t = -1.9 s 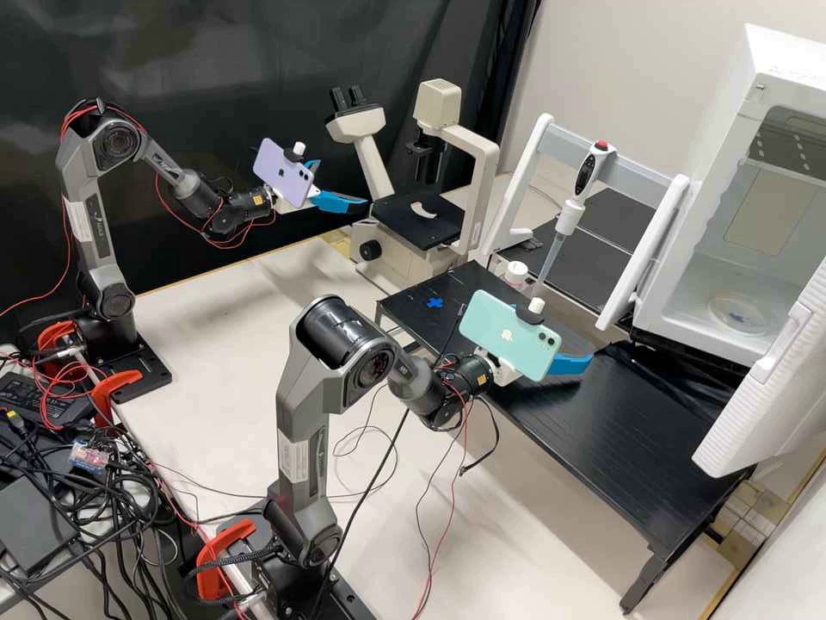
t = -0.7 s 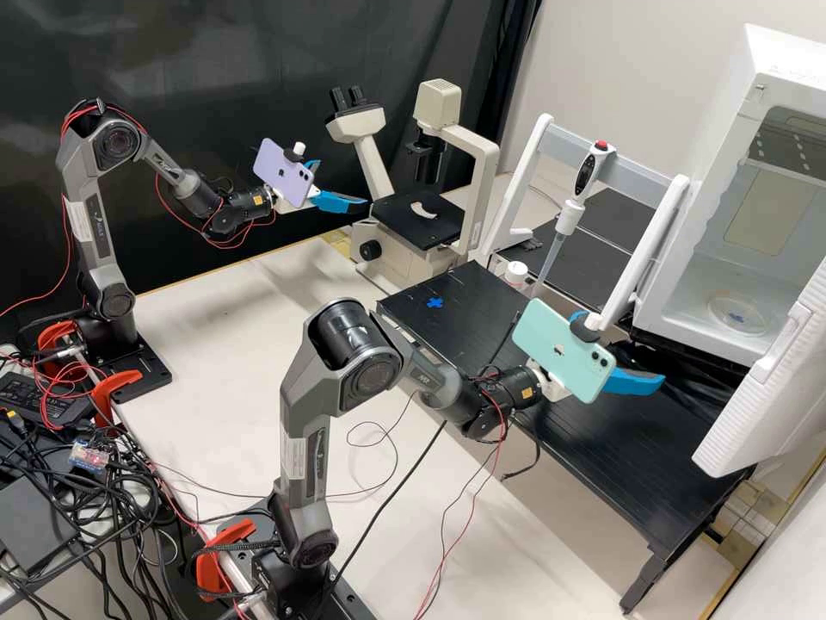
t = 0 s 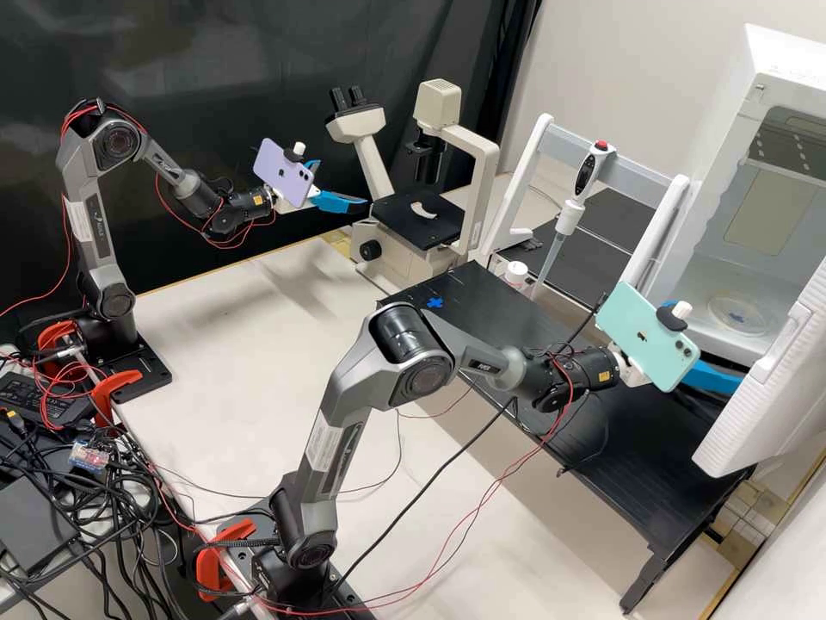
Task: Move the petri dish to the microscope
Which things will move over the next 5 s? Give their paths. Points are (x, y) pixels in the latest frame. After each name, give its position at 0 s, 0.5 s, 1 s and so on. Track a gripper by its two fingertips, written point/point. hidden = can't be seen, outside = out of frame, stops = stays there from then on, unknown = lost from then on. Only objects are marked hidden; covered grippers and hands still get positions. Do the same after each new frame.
robot's right gripper: (744, 380)/(682, 312) (779, 372)/(719, 304) (773, 351)/(706, 295) (765, 335)/(694, 285) (766, 345)/(696, 292) (807, 350)/(730, 298) (802, 349)/(724, 302) (795, 348)/(719, 300) (787, 362)/(717, 307) (798, 363)/(728, 307) (811, 367)/(744, 308)

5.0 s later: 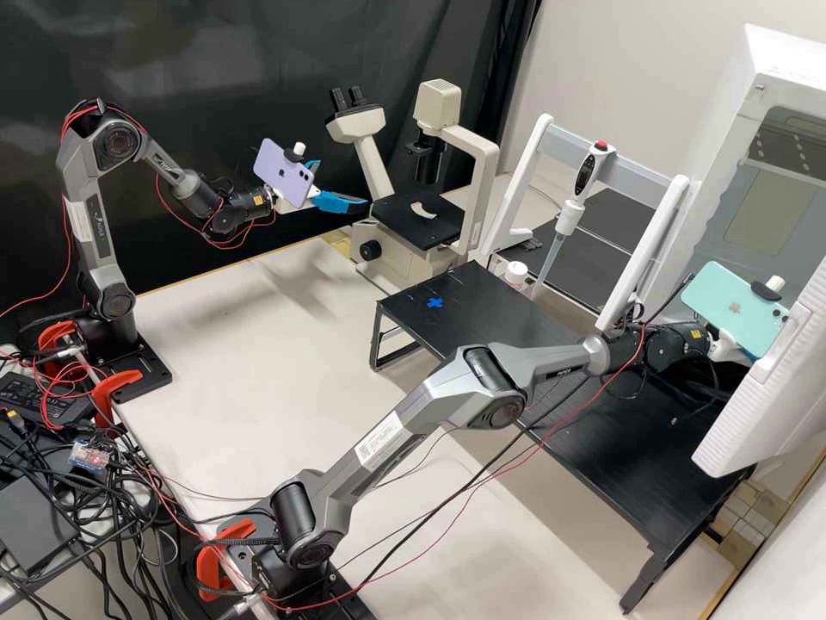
robot's right gripper: (811, 367)/(744, 308) (787, 350)/(718, 296) (776, 341)/(703, 291) (768, 338)/(721, 305) (768, 340)/(721, 307) (768, 342)/(722, 307) (767, 343)/(722, 308) (769, 343)/(724, 308) (773, 339)/(725, 303) (765, 333)/(715, 299) (756, 361)/(706, 323)

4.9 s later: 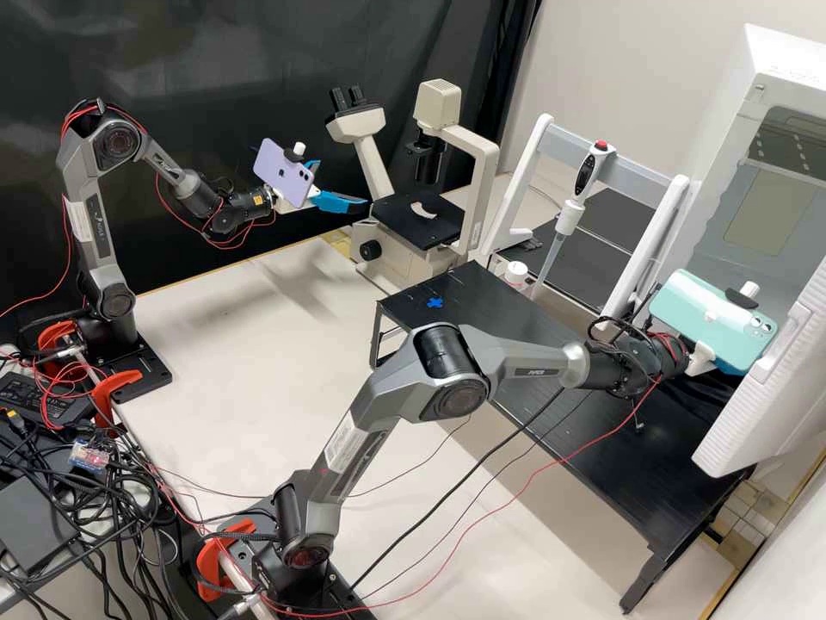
robot's right gripper: (760, 354)/(709, 318) (704, 374)/(653, 338) (615, 349)/(559, 323) (515, 282)/(458, 277) (455, 248)/(401, 251) (435, 215)/(384, 214) (444, 204)/(393, 201) (433, 187)/(385, 184) (450, 205)/(405, 195) stops

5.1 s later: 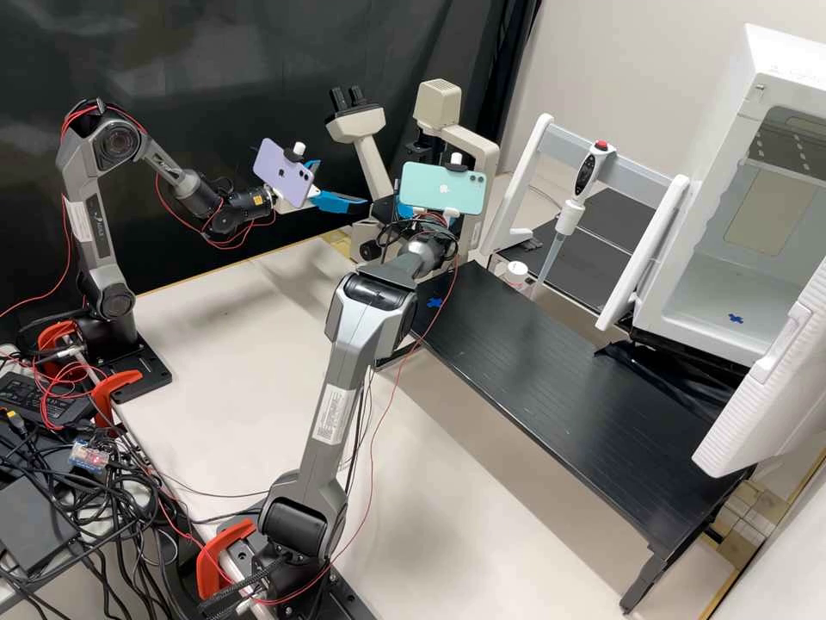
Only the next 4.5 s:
robot's right gripper: (451, 206)/(408, 196) (455, 205)/(413, 196) (453, 204)/(411, 195) (453, 204)/(411, 195) (466, 208)/(400, 195) (468, 209)/(402, 196) (467, 213)/(401, 200) (463, 230)/(392, 217) (485, 253)/(407, 237) (522, 287)/(444, 260)

